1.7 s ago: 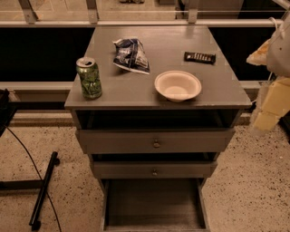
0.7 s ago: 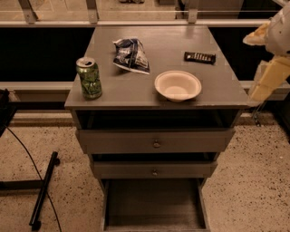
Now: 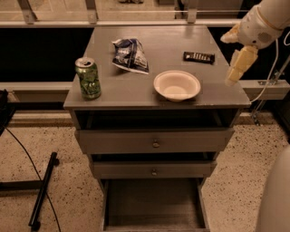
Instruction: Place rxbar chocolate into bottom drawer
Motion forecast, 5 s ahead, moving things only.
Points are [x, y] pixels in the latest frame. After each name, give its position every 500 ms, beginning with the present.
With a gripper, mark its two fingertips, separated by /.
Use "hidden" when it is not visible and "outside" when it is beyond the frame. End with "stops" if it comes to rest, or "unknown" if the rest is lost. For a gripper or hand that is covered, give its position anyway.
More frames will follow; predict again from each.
black rxbar chocolate bar: [200, 58] [200, 58] [200, 58] [200, 58] [200, 58] [200, 58] [200, 58] [200, 58] [200, 58] [195, 58] [186, 58]
gripper with yellow fingers: [228, 84]/[221, 39] [215, 69]/[216, 23] [210, 63]/[213, 19] [205, 56]/[220, 16] [203, 53]/[225, 22] [201, 56]/[225, 33] [198, 65]/[221, 45] [197, 70]/[217, 50] [198, 70]/[215, 53] [197, 67]/[210, 55] [202, 60]/[203, 58]

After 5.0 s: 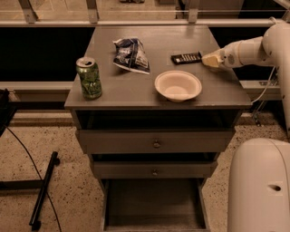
black rxbar chocolate bar: [186, 58] [180, 55] [178, 52] [177, 44] [173, 27] [171, 19] [171, 21] [176, 41] [190, 90] [199, 131] [196, 138]
gripper with yellow fingers: [202, 60]/[203, 58] [193, 53]/[193, 51] [187, 43]/[188, 40] [182, 27]/[183, 24] [175, 4]/[176, 1] [174, 0]/[175, 0] [179, 0]/[180, 0] [188, 17]/[189, 17] [201, 69]/[201, 66] [206, 109]/[207, 105] [201, 117]/[201, 113]

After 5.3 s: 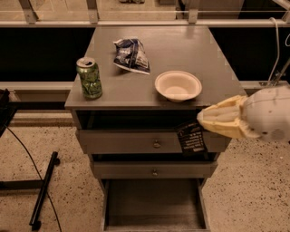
black rxbar chocolate bar: [191, 138] [178, 148] [170, 158] [172, 166] [174, 171] [167, 182] [157, 195] [156, 204] [155, 210] [155, 213] [155, 214]
gripper with yellow fingers: [198, 119]/[198, 116] [183, 137]/[184, 134] [177, 149]/[178, 146] [178, 159]/[179, 157] [179, 167]/[179, 164] [172, 174]/[172, 171] [160, 190]/[160, 188] [157, 200]/[158, 198] [156, 206]/[156, 204] [155, 209]/[155, 207] [153, 210]/[154, 208]

